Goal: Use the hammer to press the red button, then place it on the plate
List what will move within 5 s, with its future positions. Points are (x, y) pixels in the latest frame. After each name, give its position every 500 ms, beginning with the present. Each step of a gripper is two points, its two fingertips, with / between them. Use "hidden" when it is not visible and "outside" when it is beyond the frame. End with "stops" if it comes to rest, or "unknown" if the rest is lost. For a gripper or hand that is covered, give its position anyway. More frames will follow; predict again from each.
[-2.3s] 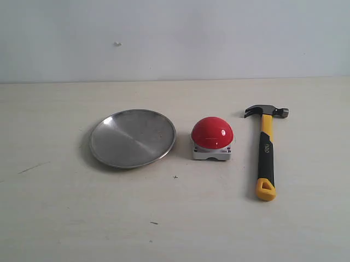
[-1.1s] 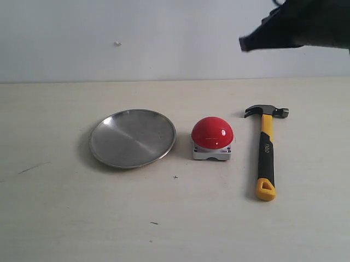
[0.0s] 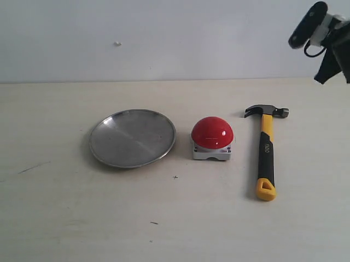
yellow and black claw hammer: (266, 151) (266, 151) (266, 151) (266, 151) (266, 151) (266, 151) (266, 151) (266, 151) (266, 151) (266, 151) (268, 143)
robot's right gripper: (347, 44)/(347, 44) (334, 45)/(334, 45) (268, 84)/(268, 84) (335, 76)/(335, 76) (331, 81)/(331, 81) (294, 64)/(295, 64) (267, 96)/(297, 95) (259, 120)/(287, 122) (254, 128)/(281, 132) (257, 127)/(284, 131) (261, 129)/(274, 131)

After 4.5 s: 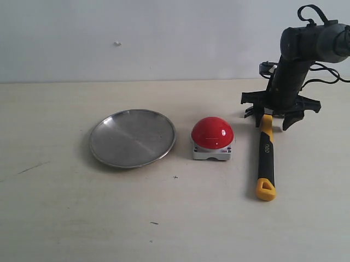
yellow and black claw hammer: (266, 151) (268, 143) (270, 134) (266, 117) (257, 95) (246, 81) (227, 67) (224, 65) stops
robot's left gripper: outside outside outside outside outside outside (76, 65)/(90, 58) (205, 71)/(223, 59) (231, 83)/(253, 69) (235, 81)/(256, 65) (238, 87)/(257, 73)
robot's right gripper: (257, 127)/(284, 131) (261, 129)/(274, 131) (262, 118)/(275, 120) (243, 88)/(256, 91) (241, 60)/(254, 61) (220, 50)/(232, 51) (198, 27)/(211, 27) (193, 23)/(207, 24) stops

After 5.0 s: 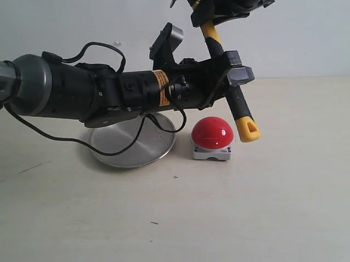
yellow and black claw hammer: (223, 64) (221, 65) (223, 65) (215, 76) (186, 83) (170, 118) (170, 138) (173, 153) (165, 85) (164, 73) (172, 128)
robot's left gripper: (238, 87)/(257, 73) (243, 86)/(254, 79) (241, 79)/(253, 73) (223, 91)/(235, 88) (190, 98)/(203, 98) (170, 128)/(182, 131) (167, 165)/(179, 170) (172, 168)/(183, 175) (165, 105)/(178, 112) (156, 81)/(170, 89) (169, 143)/(181, 150)
robot's right gripper: (193, 22)/(206, 24) (193, 22)/(206, 24) (193, 20)/(221, 21) outside (260, 32)/(278, 28) (334, 70)/(334, 70) outside outside stops

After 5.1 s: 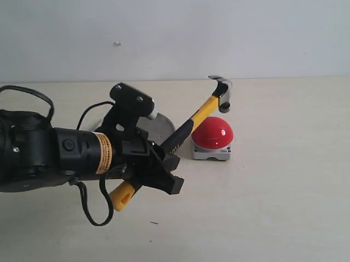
yellow and black claw hammer: (174, 142) (165, 151) (167, 108) (155, 101) (108, 73) (116, 101) (121, 122) (120, 127) (118, 129) stops
robot's left gripper: (170, 154)/(182, 161) (166, 164)/(178, 168) (167, 124)/(179, 128) (156, 116)/(169, 120) (120, 66)/(126, 61) (131, 119)/(136, 114) (129, 137)/(136, 132) (129, 139)/(136, 133) (127, 142)/(135, 137) (131, 144)/(139, 140) (127, 146)/(136, 142)

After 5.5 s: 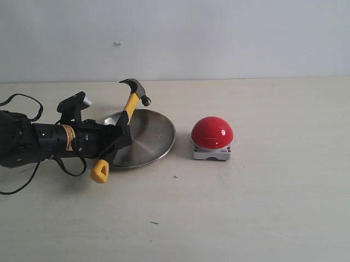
yellow and black claw hammer: (120, 130) (120, 130) (129, 138) stops
robot's left gripper: (128, 142)/(136, 139) (128, 143)/(137, 140) (127, 141)/(142, 135) (128, 134)/(140, 130) (113, 107)/(113, 107) (0, 79)/(1, 79) outside outside outside stops

